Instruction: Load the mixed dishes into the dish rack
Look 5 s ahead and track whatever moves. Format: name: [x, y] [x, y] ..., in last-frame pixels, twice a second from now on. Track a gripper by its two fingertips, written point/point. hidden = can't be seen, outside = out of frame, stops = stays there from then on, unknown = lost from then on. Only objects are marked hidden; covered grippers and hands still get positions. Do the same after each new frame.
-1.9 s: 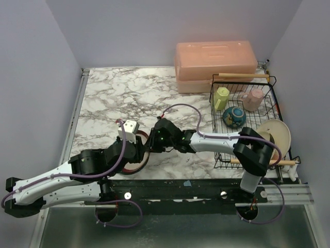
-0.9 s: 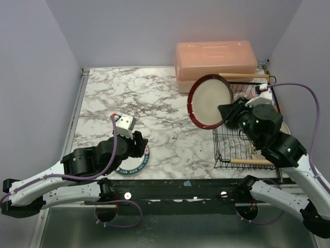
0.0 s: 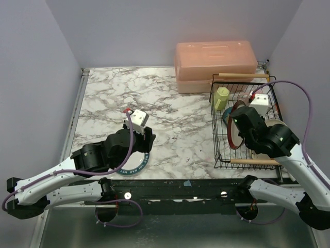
red-rimmed plate: [237, 125] [232, 129] [228, 134] [225, 137] [225, 137] [223, 138] [222, 138] stops
robot's left gripper: [144, 130]/[155, 135] [144, 130]/[155, 135] [142, 131]/[152, 135] [142, 132]/[152, 136] [142, 131]/[152, 135] [139, 133]/[149, 137] [138, 133]/[148, 137] [138, 133]/[148, 137] [139, 133]/[149, 137] [139, 133]/[152, 138] [146, 145]/[159, 150]
robot's right gripper: [245, 125]/[250, 126] [235, 131]/[239, 131] [232, 132]/[236, 132] [231, 132]/[235, 133] [233, 133]/[237, 134] [230, 134]/[234, 134] [228, 133]/[232, 133] [224, 134]/[230, 134] [220, 132]/[232, 132] [214, 126]/[231, 126] [196, 116]/[212, 115]

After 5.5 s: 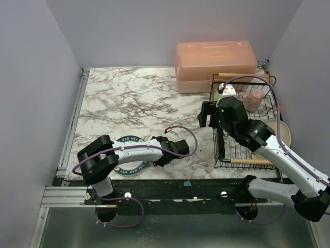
white plate with teal lettered rim: [129, 156] [129, 156] [128, 155] [137, 150] [142, 146] [143, 147] [145, 148] [146, 147] [147, 147] [149, 139] [164, 122]
robot's left gripper: [146, 154]/[155, 159] [142, 156]/[150, 160] [144, 157]/[145, 157] [151, 150]/[151, 150] [148, 149]/[149, 150] [150, 150]/[151, 150] [153, 152]/[153, 152] [156, 153]/[156, 153] [158, 154]/[159, 155] [155, 150]/[163, 154] [136, 142]/[147, 145]
robot's right gripper: [199, 116]/[215, 114] [202, 116]/[219, 115] [203, 118]/[219, 116] [202, 115]/[220, 118] [176, 113]/[190, 117] [148, 137]/[161, 140] [144, 147]/[153, 150] [143, 147]/[151, 151] [146, 150]/[150, 152] [149, 153]/[150, 153] [163, 137]/[164, 137]

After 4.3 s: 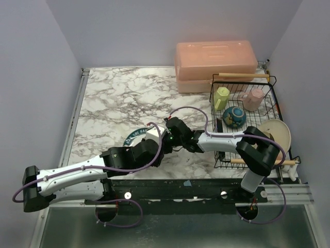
white plate with teal lettered rim: [142, 146] [157, 130] [177, 111] [229, 98] [263, 100] [247, 112] [239, 121] [235, 129] [233, 134] [233, 136] [233, 138]
robot's left gripper: [158, 153]/[163, 155] [147, 147]/[156, 150] [131, 140]/[144, 144] [141, 134]/[156, 142] [146, 124]/[161, 134] [144, 123]/[160, 134] [136, 116]/[153, 127] [137, 120]/[152, 132] stops
robot's right gripper: [149, 152]/[150, 153] [154, 152]/[156, 152] [185, 113]/[187, 113] [250, 98]/[253, 97] [269, 108]/[272, 108] [257, 110]/[259, 109] [245, 121]/[247, 121] [240, 134]/[242, 133] [240, 136]/[242, 135] [238, 137]/[242, 136] [236, 139]/[246, 134]

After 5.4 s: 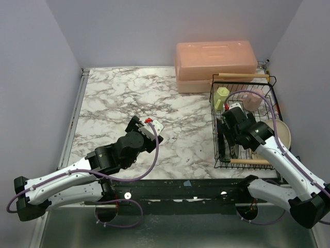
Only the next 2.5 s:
robot's left gripper: [140, 122]/[155, 134] [141, 122]/[155, 134] [141, 122]/[155, 134] [138, 117]/[155, 130] [100, 99]/[125, 109] [65, 105]/[89, 110]
robot's right gripper: [235, 139]/[253, 132] [243, 136]/[254, 132] [241, 135]/[259, 130] [236, 121]/[259, 117] [256, 93]/[282, 94] [263, 85]/[288, 89]

